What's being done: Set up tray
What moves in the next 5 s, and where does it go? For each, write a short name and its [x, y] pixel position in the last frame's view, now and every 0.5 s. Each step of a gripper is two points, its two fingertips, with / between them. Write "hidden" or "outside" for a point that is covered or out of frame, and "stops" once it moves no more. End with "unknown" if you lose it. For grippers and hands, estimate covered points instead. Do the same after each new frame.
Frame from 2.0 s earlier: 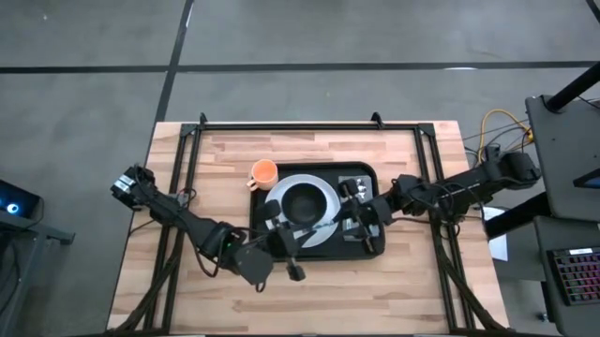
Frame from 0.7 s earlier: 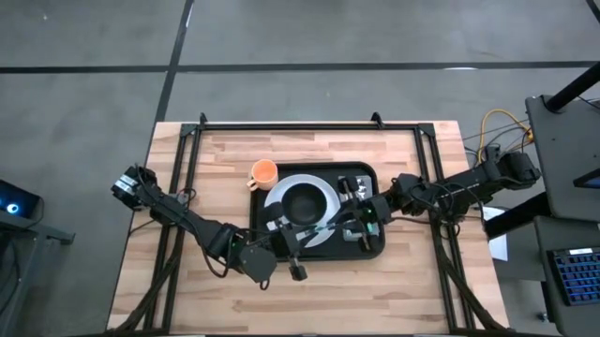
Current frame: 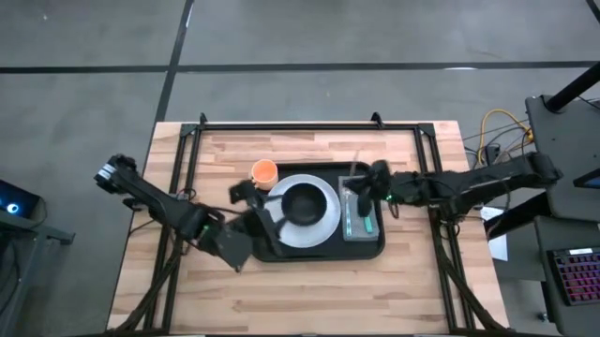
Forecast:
knife with teal patterned handle: [350, 183] [352, 190] [353, 199] [354, 204] stops
robot's left gripper: [288, 197]/[295, 213] [260, 184]/[266, 200] [248, 184]/[253, 200] [248, 185]/[253, 201] [248, 184]/[253, 201] [248, 186]/[253, 202] [238, 176]/[243, 193] [231, 179]/[233, 196] [223, 181]/[223, 196] [223, 194]/[220, 209] [226, 199]/[224, 213]
robot's right gripper: [340, 186]/[340, 186] [359, 199]/[359, 199] [353, 203]/[353, 203] [352, 205]/[353, 205] [352, 209]/[352, 209] [350, 208]/[354, 208] [359, 192]/[363, 189] [372, 188]/[373, 181] [386, 229]/[381, 221] [398, 242]/[392, 235] [403, 242]/[397, 235]

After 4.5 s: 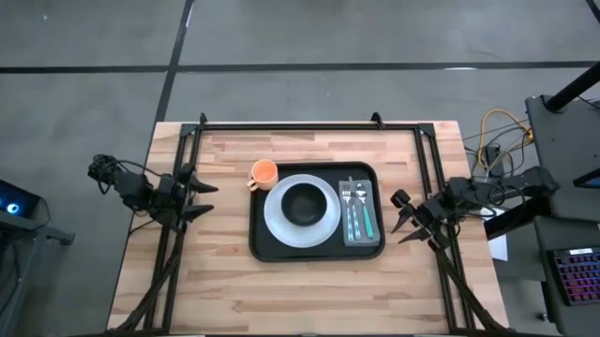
robot's left gripper: [223, 194]/[220, 209] [226, 199]/[224, 213] [225, 219]/[219, 233] [228, 224]/[220, 239] [228, 226]/[220, 240] [228, 226]/[220, 240] [229, 223]/[223, 237] [231, 192]/[233, 205] [229, 183]/[234, 194] stops
robot's right gripper: [398, 242]/[392, 235] [403, 242]/[397, 235] [412, 250]/[405, 243] [410, 251]/[404, 245] [413, 255]/[407, 249] [410, 250]/[405, 243] [410, 258]/[405, 252] [388, 237]/[385, 230] [373, 220]/[372, 214] stops

